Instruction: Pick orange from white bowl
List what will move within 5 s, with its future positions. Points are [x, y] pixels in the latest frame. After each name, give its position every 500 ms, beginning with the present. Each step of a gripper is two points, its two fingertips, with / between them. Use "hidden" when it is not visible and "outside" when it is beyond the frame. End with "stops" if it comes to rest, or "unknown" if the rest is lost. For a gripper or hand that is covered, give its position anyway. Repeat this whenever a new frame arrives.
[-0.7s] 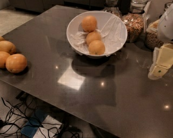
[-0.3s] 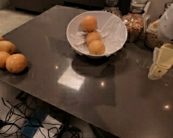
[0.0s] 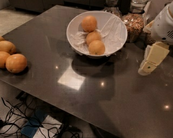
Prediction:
robot gripper: [142, 73]/[145, 31] [122, 63]/[130, 26] [114, 59]/[124, 25] [109, 59]/[119, 27] [96, 57]/[110, 32] [91, 53]/[104, 31] [91, 49]/[102, 31] [92, 48]/[102, 32] [93, 49]/[103, 33] [92, 51]/[102, 36] [91, 53]/[100, 38]

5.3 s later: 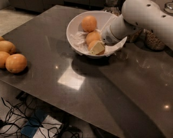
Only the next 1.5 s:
orange: [97, 48] [97, 48] [96, 47] [98, 38]
robot gripper: [91, 54]/[99, 40] [91, 54]/[98, 41] [91, 52]/[98, 40] [94, 44]/[101, 32]

